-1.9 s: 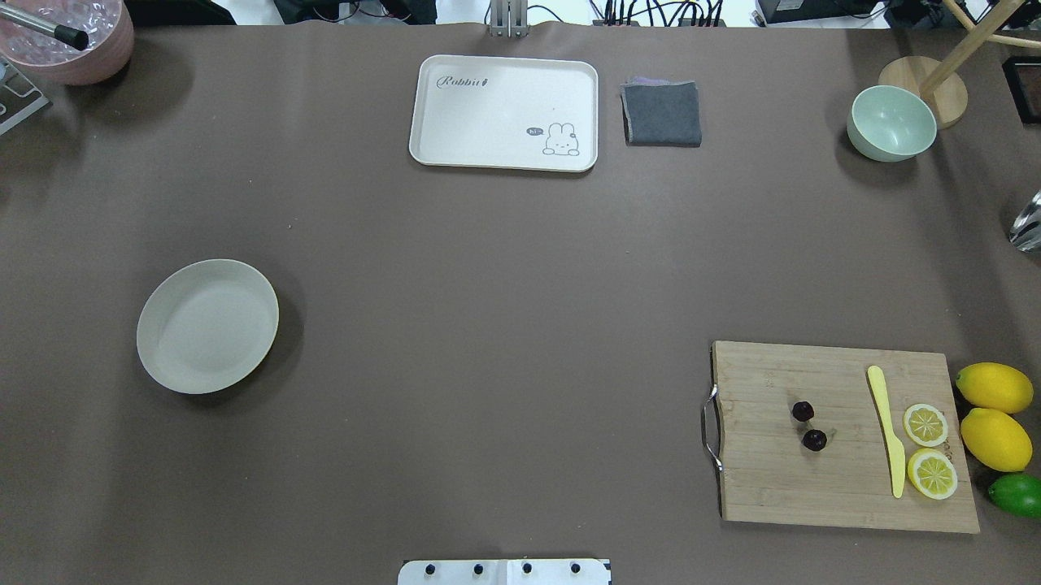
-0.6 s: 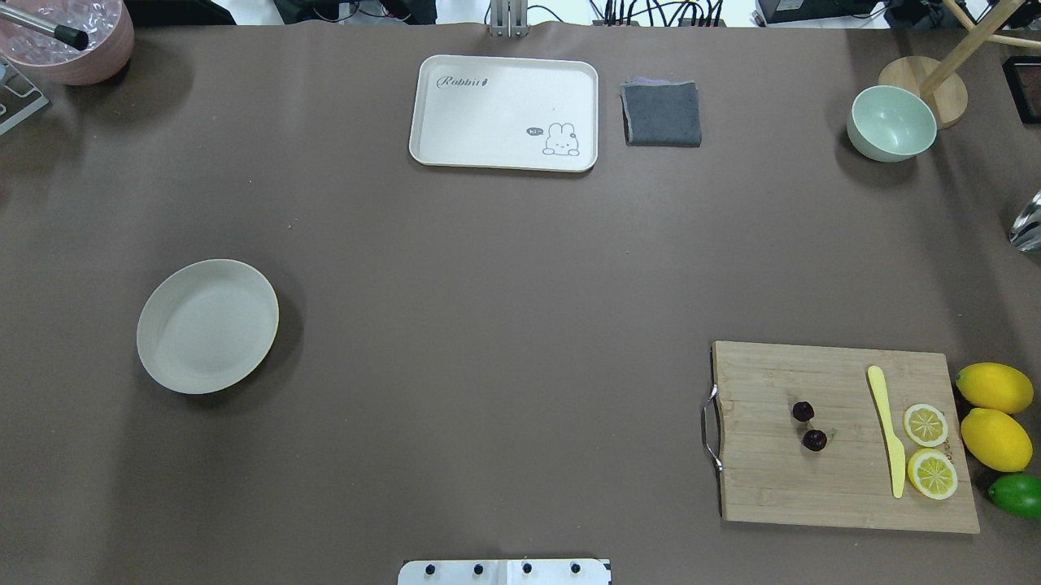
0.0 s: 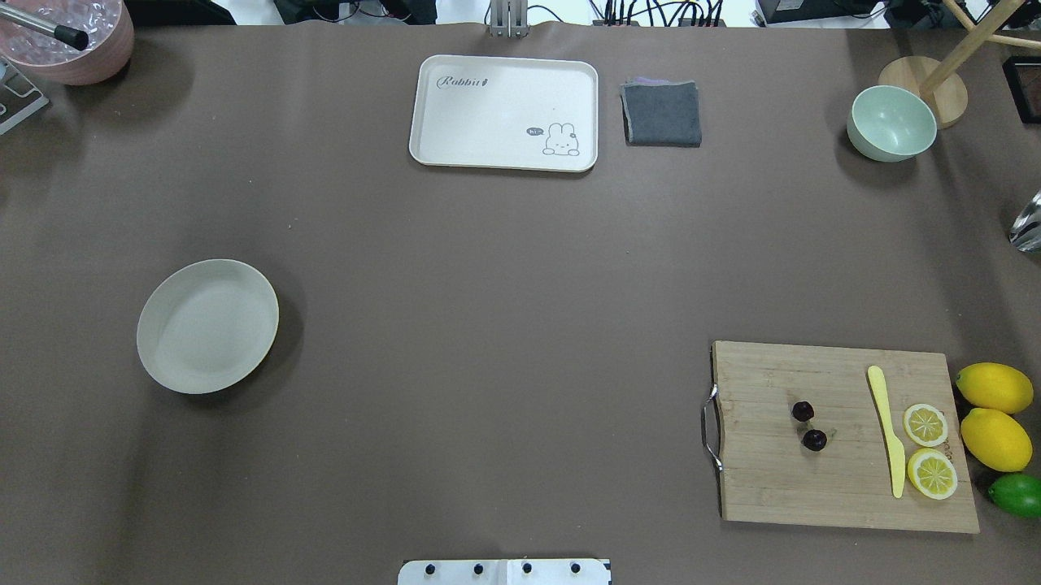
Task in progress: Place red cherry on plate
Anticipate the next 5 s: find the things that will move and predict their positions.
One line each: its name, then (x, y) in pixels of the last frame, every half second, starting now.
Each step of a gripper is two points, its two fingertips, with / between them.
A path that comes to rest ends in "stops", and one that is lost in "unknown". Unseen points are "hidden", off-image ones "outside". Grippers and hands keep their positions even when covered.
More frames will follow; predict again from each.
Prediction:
robot's left gripper: outside outside outside (4, 274)/(31, 282) (32, 300)/(59, 308) (69, 313)/(101, 322) (98, 303)/(131, 309) (133, 305)/(167, 311) (137, 312)/(164, 317) (142, 316)/(163, 321) (159, 318)/(160, 319)

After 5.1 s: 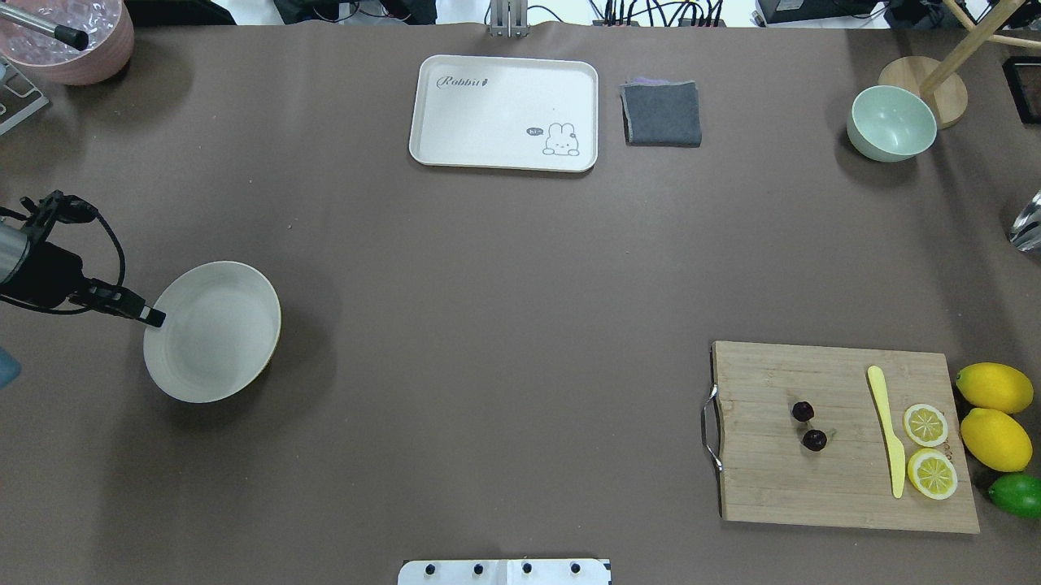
round cream plate: (211, 332) (244, 313) (335, 265) (398, 302) (462, 338) (496, 358) stops
robot's left gripper: (161, 319)/(163, 319) (185, 310)/(186, 310) (269, 267)/(271, 266) (400, 313)/(402, 313) (435, 343)/(437, 343) (427, 339)/(429, 339) (423, 335)/(431, 335) (375, 292)/(428, 291) (234, 225)/(287, 214) (45, 212)/(93, 204) outside
robot's right gripper: outside outside outside outside outside outside outside outside outside (911, 192)/(979, 178) (919, 282)/(991, 267)

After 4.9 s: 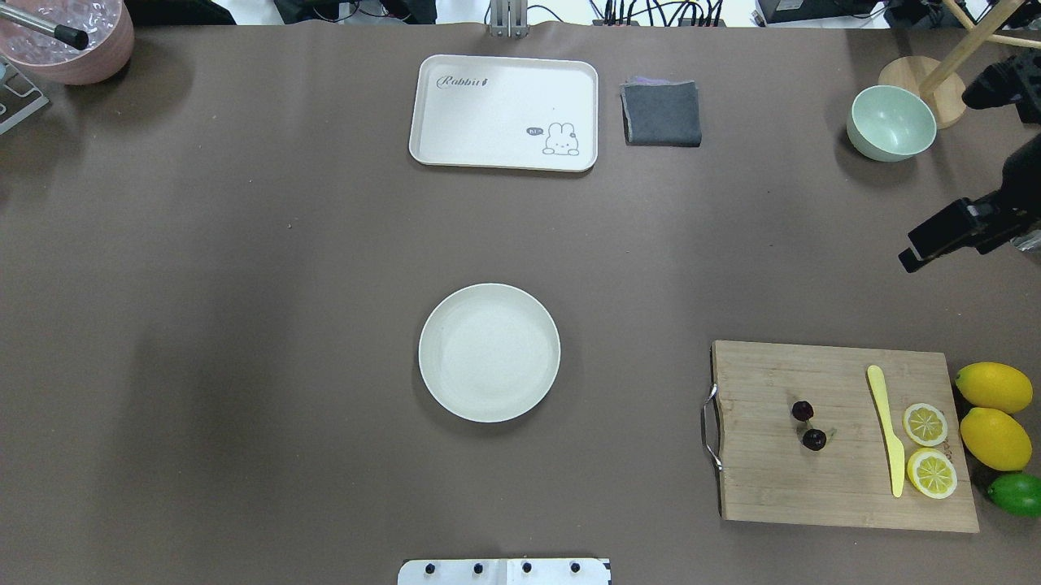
pair of dark red cherries: (810, 426) (810, 426) (810, 426) (810, 426) (810, 426) (810, 426) (810, 426) (810, 426) (800, 400) (778, 331) hidden
robot's right gripper: (905, 261)/(974, 244) (901, 318)/(981, 308) (861, 371)/(942, 360) (815, 409)/(884, 398) (792, 433)/(853, 420) (791, 441)/(846, 432) (796, 447)/(831, 442) (808, 447)/(822, 445) (806, 439)/(817, 438) (790, 353)/(803, 353) (728, 285)/(743, 284)

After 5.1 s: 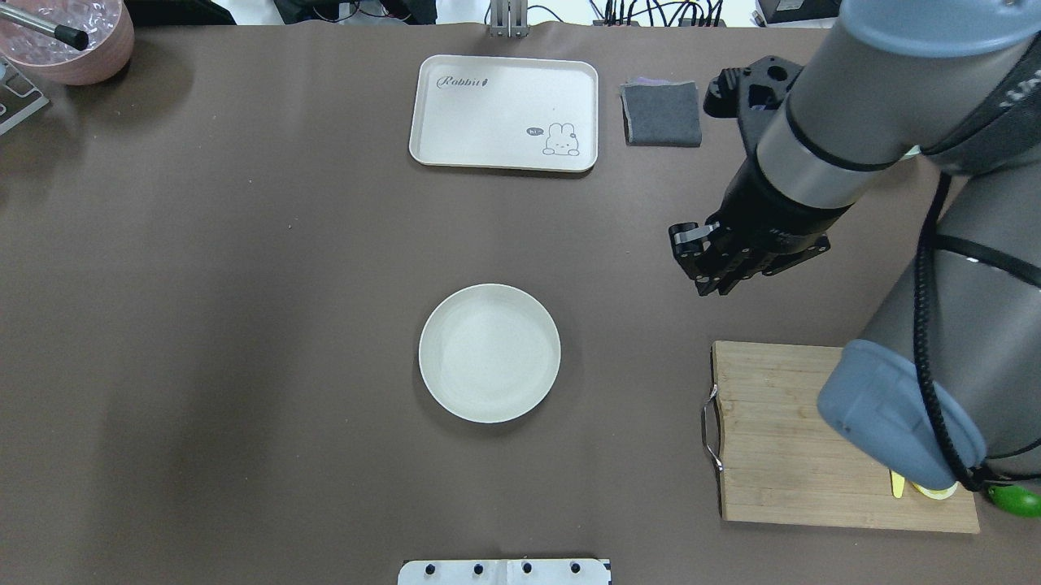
robot's right gripper: (696, 291)/(710, 290) (575, 374)/(588, 372) (504, 405)/(516, 404) (480, 396)/(491, 395) (476, 377)/(488, 376) (457, 367)/(514, 361) (623, 295)/(690, 285) (877, 203)/(948, 190) outside outside outside

